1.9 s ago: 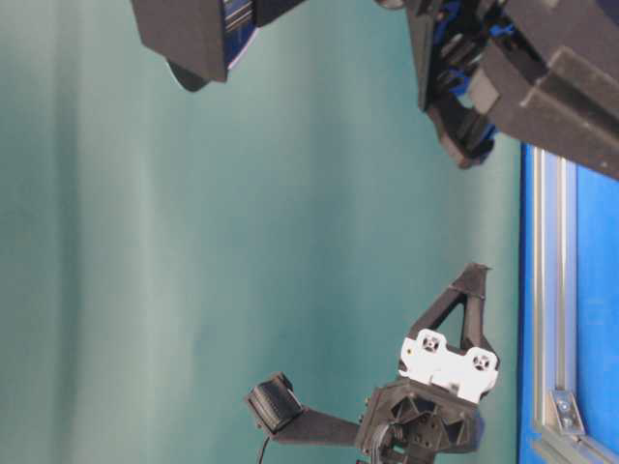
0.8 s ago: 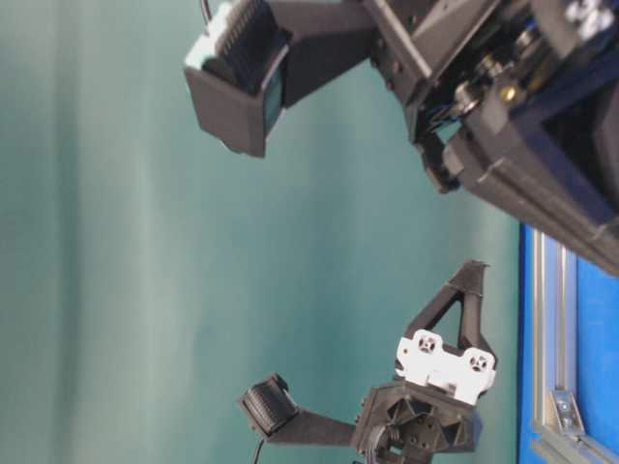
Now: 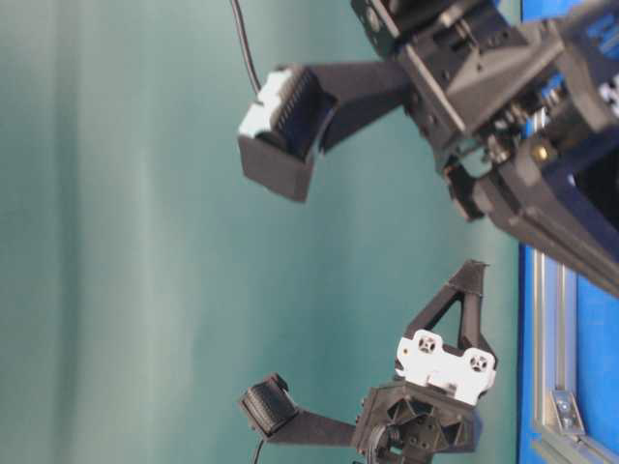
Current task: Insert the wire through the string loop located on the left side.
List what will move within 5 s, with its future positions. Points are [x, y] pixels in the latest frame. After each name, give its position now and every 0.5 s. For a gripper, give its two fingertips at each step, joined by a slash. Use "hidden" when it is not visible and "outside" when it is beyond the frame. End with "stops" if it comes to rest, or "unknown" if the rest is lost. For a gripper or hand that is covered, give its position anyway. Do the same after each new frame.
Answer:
left gripper: [474, 261]/[483, 264] [474, 261]/[483, 264] [474, 261]/[483, 264] [474, 261]/[483, 264] [474, 261]/[483, 264] [474, 261]/[483, 264] [474, 261]/[483, 264] [481, 267]/[490, 270] [490, 275]/[499, 278] [488, 300]/[497, 303] [478, 391]/[486, 395]

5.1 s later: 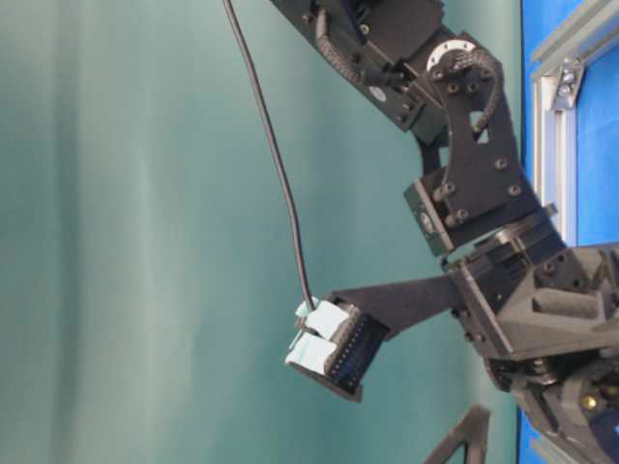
left gripper: [478, 405]/[486, 409] [464, 453]/[474, 458] outside outside outside outside outside outside outside outside outside

